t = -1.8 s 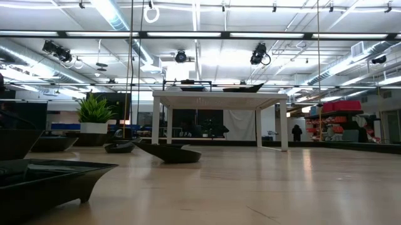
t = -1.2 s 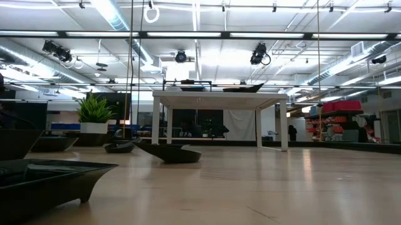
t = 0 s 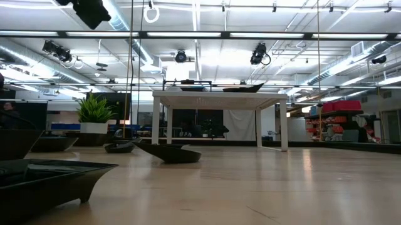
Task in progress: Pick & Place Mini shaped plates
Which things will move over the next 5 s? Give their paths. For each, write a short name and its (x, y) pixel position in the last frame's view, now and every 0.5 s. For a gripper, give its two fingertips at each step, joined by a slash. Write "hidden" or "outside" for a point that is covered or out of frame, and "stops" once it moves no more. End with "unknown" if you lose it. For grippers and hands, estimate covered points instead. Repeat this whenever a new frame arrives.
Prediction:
black square mini bowl: (6, 146) (6, 146) (6, 146) (6, 146) (6, 146) (6, 146) (6, 146) (6, 146) (8, 146) (13, 144) (19, 140)
robot's left gripper: (111, 19)/(99, 5) (98, 44)/(80, 32) (87, 68)/(62, 57) (59, 84)/(23, 74) (46, 105)/(3, 96) (42, 131)/outside (44, 147)/(4, 144) (32, 147)/outside (24, 147)/(7, 146) (25, 147)/(20, 146) (25, 135)/(21, 134)

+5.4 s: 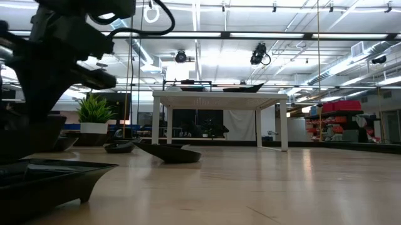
black square mini bowl: (24, 137) (28, 146) (28, 146) (28, 146) (28, 146) (28, 146) (28, 146) (29, 146) (29, 146) (31, 143) (33, 131)
robot's left gripper: (42, 123)/(38, 122) (45, 119)/(42, 119) (62, 125)/(32, 119) (62, 139)/(29, 135) (54, 148)/(25, 144) (55, 146)/(31, 142) (48, 145)/(38, 144) (44, 144)/(43, 144) (43, 144)/(42, 144) (42, 143)/(41, 143) (56, 127)/(55, 127)

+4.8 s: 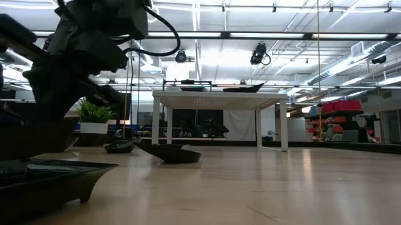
black square mini bowl: (34, 139) (31, 118) (100, 59) (150, 34) (188, 32) (227, 30) (240, 37) (237, 55) (233, 71) (235, 72) (239, 72)
robot's left gripper: (50, 131)/(49, 131) (48, 113)/(47, 113) (107, 54)/(107, 54) (162, 36)/(162, 36) (189, 36)/(189, 36) (219, 34)/(219, 34) (233, 40)/(233, 40) (227, 60)/(227, 60) (224, 71)/(224, 71) (224, 72)/(224, 72) (228, 73)/(229, 72)

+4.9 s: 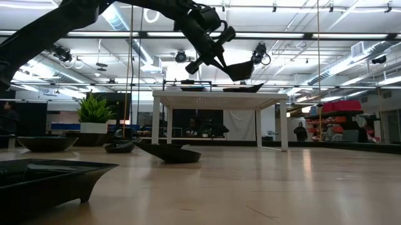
black square mini bowl: (239, 71) (240, 74) (240, 76) (239, 81) (239, 83) (239, 86) (239, 90) stops
robot's left gripper: (229, 73)/(229, 72) (228, 74)/(228, 74) (228, 78)/(228, 78) (226, 83)/(226, 83) (227, 84)/(228, 84) (226, 85)/(229, 83) (226, 85)/(230, 82) (230, 66)/(233, 62) (226, 54)/(229, 50) (208, 52)/(208, 48) (220, 39)/(220, 33)

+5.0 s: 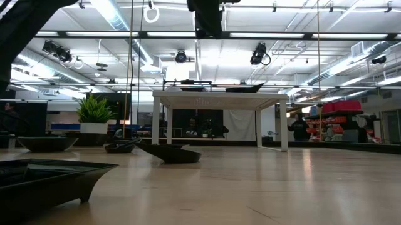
robot's left gripper: (220, 39)/(220, 33) (248, 25)/(249, 18) (211, 38)/(210, 31) (166, 64)/(166, 59) (139, 93)/(145, 82) (144, 104)/(159, 90) (148, 127)/(167, 116) (149, 140)/(168, 131) (149, 148)/(168, 139) (155, 154)/(174, 145) (158, 153)/(177, 143)

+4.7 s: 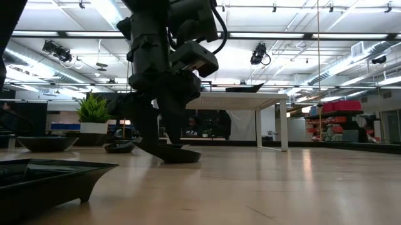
black teardrop mini plate: (170, 153) (170, 153) (170, 153) (170, 153) (170, 153) (170, 153) (172, 153) (171, 150) (179, 134) (202, 96) (224, 68)
robot's left gripper: (157, 153)/(176, 144) (157, 153)/(176, 143) (156, 156)/(176, 146) (153, 160)/(174, 150) (154, 160)/(169, 152) (158, 158)/(165, 154) (160, 157)/(163, 155) (161, 156)/(162, 156) (166, 145)/(167, 144) (192, 97)/(192, 96) (226, 71)/(226, 70)

